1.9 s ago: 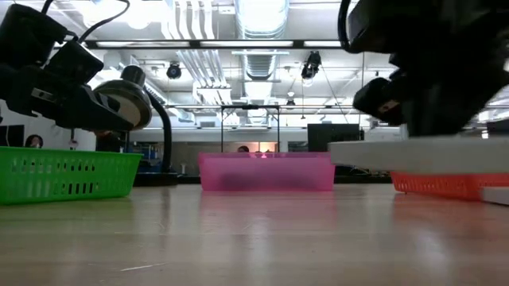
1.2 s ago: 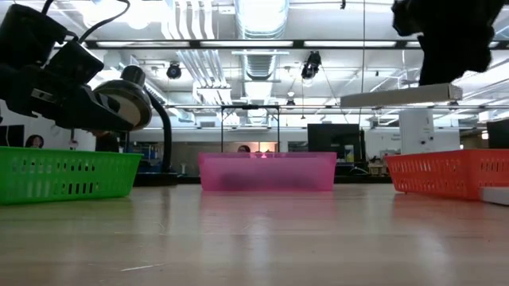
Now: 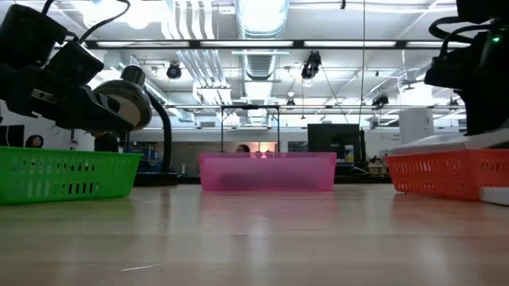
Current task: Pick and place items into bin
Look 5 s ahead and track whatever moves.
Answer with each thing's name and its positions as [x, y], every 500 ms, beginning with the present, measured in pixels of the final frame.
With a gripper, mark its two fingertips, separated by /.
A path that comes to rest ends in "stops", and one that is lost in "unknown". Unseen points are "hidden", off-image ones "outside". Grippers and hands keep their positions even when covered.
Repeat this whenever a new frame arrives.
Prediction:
flat white box: [449, 145] [454, 151] [459, 154] [460, 145] [450, 145] hidden hidden hidden hidden hidden hidden
robot's right gripper: [476, 142]/[476, 142] [476, 145]/[480, 145] [477, 147]/[490, 146] [461, 131]/[482, 133] [442, 126]/[465, 128] [437, 122]/[459, 125] [425, 77]/[426, 92] outside outside outside outside

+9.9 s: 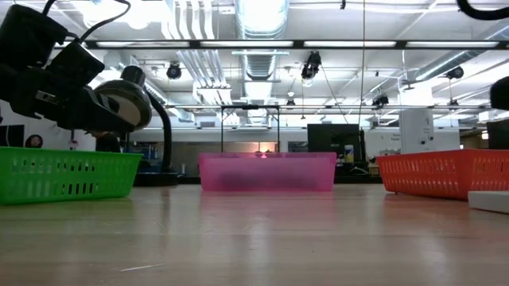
flat white box: [497, 202] [497, 202] [497, 202] [497, 202] [497, 202] [496, 201] [497, 185] [499, 182] [500, 189] [500, 196] [501, 200]

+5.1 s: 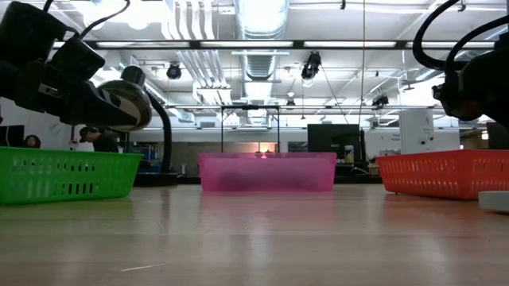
flat white box: [501, 201] [502, 201] [498, 190] [493, 180] [489, 169] [467, 92] [454, 104] [443, 126] [441, 127] [439, 128] [438, 131]
robot's right gripper: outside outside outside outside outside [433, 81]/[451, 103] [418, 103]/[433, 111] [420, 134]/[434, 138] [409, 137]/[425, 141] [407, 138]/[432, 146] [402, 130]/[427, 139]

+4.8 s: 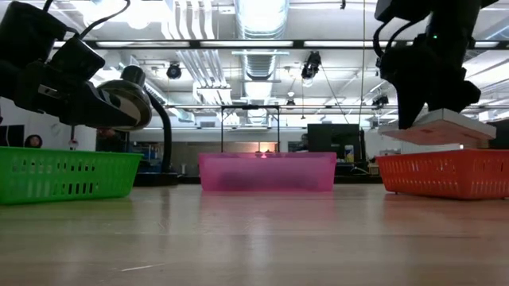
flat white box: [437, 129] [439, 136] [439, 140] [438, 145] [440, 154] [440, 143] [439, 132] [439, 121] stops
robot's left gripper: [133, 116]/[133, 116] [132, 116]/[132, 116] [132, 116]/[132, 116] [132, 116]/[132, 116] [136, 105]/[136, 105] stops
robot's right gripper: [403, 132]/[427, 141] [405, 143]/[428, 148] [406, 145]/[427, 150] [405, 152]/[427, 154] [415, 164]/[436, 161] [411, 130]/[432, 134] [418, 131]/[441, 133] [411, 129]/[431, 133] [410, 128]/[432, 133] [411, 128]/[435, 134] [411, 129]/[437, 135]

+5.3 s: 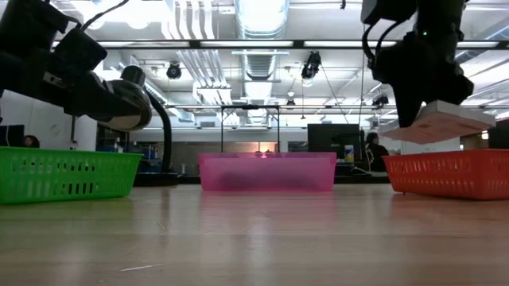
flat white box: [437, 123] [427, 116] [428, 128] [430, 141] [426, 151] stops
green plastic basket: [62, 175] [62, 175] [63, 175] [65, 175] [70, 175] [73, 175] stops
robot's left gripper: [137, 105]/[137, 105] [136, 119]/[136, 119] [132, 143]/[132, 143] [128, 162]/[128, 162] [140, 151]/[140, 151] [141, 156]/[141, 156] [145, 150]/[145, 150] [146, 81]/[146, 81] [104, 49]/[104, 49] stops
robot's right gripper: [404, 129]/[430, 138] [399, 124]/[418, 129] [392, 111]/[412, 115] [400, 119]/[420, 122] [389, 93]/[404, 99] [365, 51]/[382, 57] [364, 47]/[381, 54] [368, 43]/[382, 51] [405, 38]/[410, 46] [415, 47]/[400, 66] [374, 33]/[353, 52]

